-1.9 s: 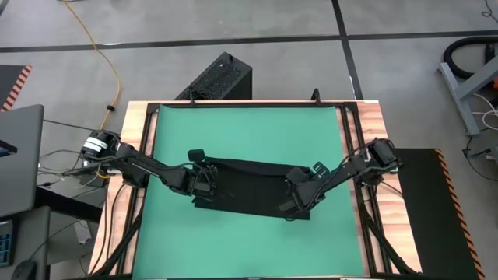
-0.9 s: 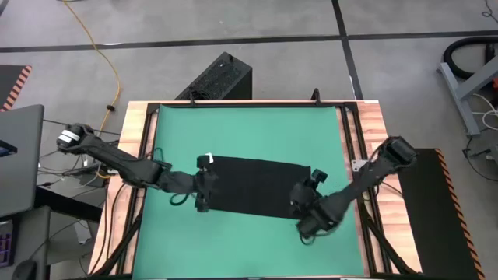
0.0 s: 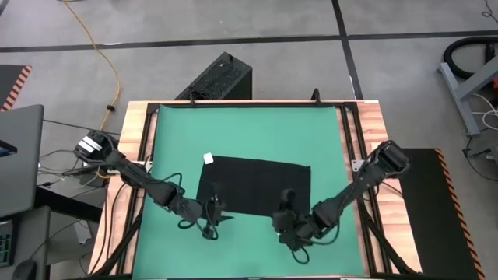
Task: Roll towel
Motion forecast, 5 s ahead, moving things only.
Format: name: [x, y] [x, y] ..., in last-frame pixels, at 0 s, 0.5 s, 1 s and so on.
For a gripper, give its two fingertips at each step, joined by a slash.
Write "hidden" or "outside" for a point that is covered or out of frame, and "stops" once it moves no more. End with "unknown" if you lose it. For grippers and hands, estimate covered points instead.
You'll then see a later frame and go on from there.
black towel: [254, 187] [254, 187] [254, 187] [254, 187] [254, 187] [252, 186] [248, 185] [246, 185] [244, 185] [243, 184] [241, 176]
robot's left gripper: [235, 211]/[234, 217] [232, 203]/[232, 209] [230, 193]/[231, 199] [230, 190]/[231, 195] [230, 189]/[231, 195] [230, 188]/[231, 194] [226, 185]/[228, 190] [231, 187]/[233, 192] [244, 196]/[247, 200] [243, 197]/[246, 200] [240, 196]/[240, 196]
robot's right gripper: [267, 212]/[268, 203] [261, 184]/[258, 176] [261, 170]/[256, 165] [259, 172]/[253, 168] [261, 170]/[254, 167] [261, 170]/[257, 168] [254, 171]/[253, 170] [246, 169]/[246, 169] [244, 168]/[244, 168] [245, 168]/[245, 168] [244, 164]/[244, 164]

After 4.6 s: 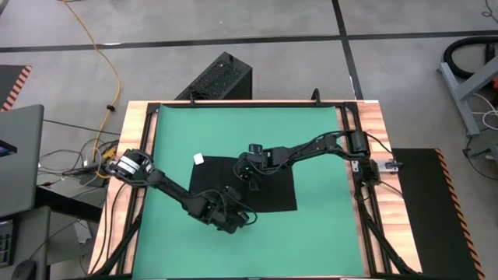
black towel: [243, 184] [240, 174] [237, 163] [232, 149] [224, 131] [233, 140] [239, 177] [246, 164] [251, 156] stops
robot's left gripper: [244, 199]/[245, 200] [237, 193]/[237, 193] [218, 163]/[218, 163] [210, 125]/[210, 125] [206, 115]/[206, 115] [210, 131]/[210, 131] [221, 160]/[221, 160] [214, 148]/[214, 148] [218, 149]/[218, 149] [223, 174]/[223, 174] [218, 177]/[218, 177]
robot's right gripper: [244, 168]/[244, 168] [244, 163]/[244, 162] [242, 144]/[242, 143] [243, 117]/[243, 117] [245, 109]/[246, 109] [251, 123]/[251, 123] [257, 153]/[257, 153] [261, 141]/[261, 141] [265, 129]/[267, 125] [247, 171]/[247, 163] [230, 182]/[229, 175]

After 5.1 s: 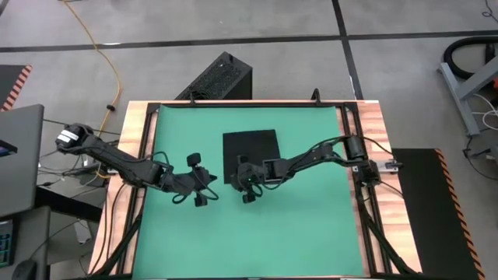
black towel: [251, 156] [251, 157] [251, 156] [250, 156] [245, 159] [242, 162] [241, 162] [241, 164] [240, 165] [240, 167] [237, 174]
robot's left gripper: [218, 177]/[218, 177] [217, 177]/[217, 177] [218, 178]/[218, 178] [218, 177]/[218, 177] [216, 177]/[216, 177] [214, 179]/[214, 179] [218, 184]/[218, 184] [219, 186]/[219, 186] [223, 188]/[223, 188] [223, 193]/[223, 193] [218, 202]/[218, 202]
robot's right gripper: [230, 182]/[230, 175] [231, 182]/[230, 176] [232, 179]/[232, 175] [230, 175]/[230, 175] [222, 173]/[222, 173] [220, 171]/[220, 171] [218, 171]/[218, 171] [217, 179]/[217, 179] [219, 184]/[218, 183] [221, 187]/[220, 182] [224, 190]/[222, 181]

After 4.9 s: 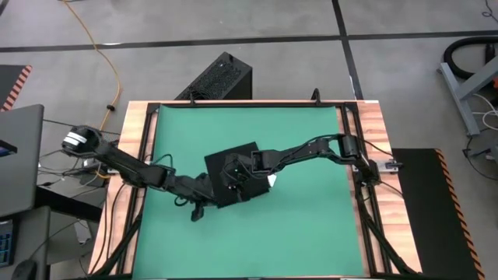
robot's left gripper: [219, 204]/[219, 204] [214, 167]/[214, 167] [218, 160]/[218, 160] [218, 162]/[218, 162] [220, 181]/[220, 181] [226, 194]/[226, 196] [234, 197]/[233, 204] [230, 202]/[229, 210] [225, 206]/[224, 214] [227, 202]/[226, 209] [225, 199]/[224, 201]
robot's right gripper: [224, 190]/[222, 181] [227, 177]/[226, 168] [242, 170]/[240, 162] [243, 180]/[240, 173] [255, 197]/[251, 189] [260, 198]/[257, 190] [266, 197]/[263, 189] [265, 195]/[262, 187] [266, 192]/[263, 184] [266, 192]/[263, 184] [266, 192]/[265, 189]

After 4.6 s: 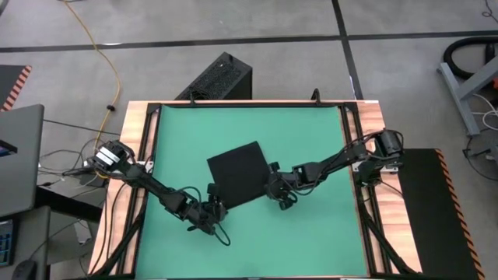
black towel: [240, 175] [242, 176] [244, 177] [245, 178] [244, 171] [243, 163] [241, 154] [235, 145] [233, 142] stops
robot's left gripper: [227, 201]/[226, 208] [224, 199]/[224, 199] [224, 203]/[224, 203] [225, 199]/[225, 199] [225, 194]/[225, 194] [226, 186]/[226, 186] [225, 173]/[225, 173] [221, 162]/[221, 162] [220, 158]/[220, 158] stops
robot's right gripper: [266, 192]/[263, 184] [266, 192]/[265, 190] [267, 199]/[267, 198] [265, 200]/[265, 199] [264, 191]/[264, 191] [263, 182]/[263, 181] [261, 168]/[261, 167] [256, 150]/[257, 149] [255, 143]/[255, 142] [255, 143]/[256, 141] [253, 137]/[255, 132]

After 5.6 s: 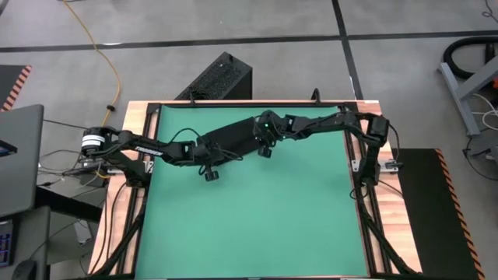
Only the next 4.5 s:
black towel: [231, 142] [231, 142] [237, 149] [243, 160] [243, 162] [243, 162] [243, 163] [248, 171] stops
robot's left gripper: [220, 157]/[220, 157] [220, 157]/[220, 157] [219, 165]/[219, 165] [223, 172]/[223, 173] [220, 169]/[221, 173] [223, 177]/[223, 177] [223, 176]/[223, 177] [222, 189]/[222, 189] stops
robot's right gripper: [254, 140]/[255, 135] [256, 143]/[257, 138] [263, 159]/[264, 154] [264, 178]/[266, 173] [263, 179]/[265, 174] [262, 179]/[265, 174] [261, 182]/[263, 177] [268, 185]/[270, 179] [268, 192]/[268, 186] [269, 195]/[266, 183]

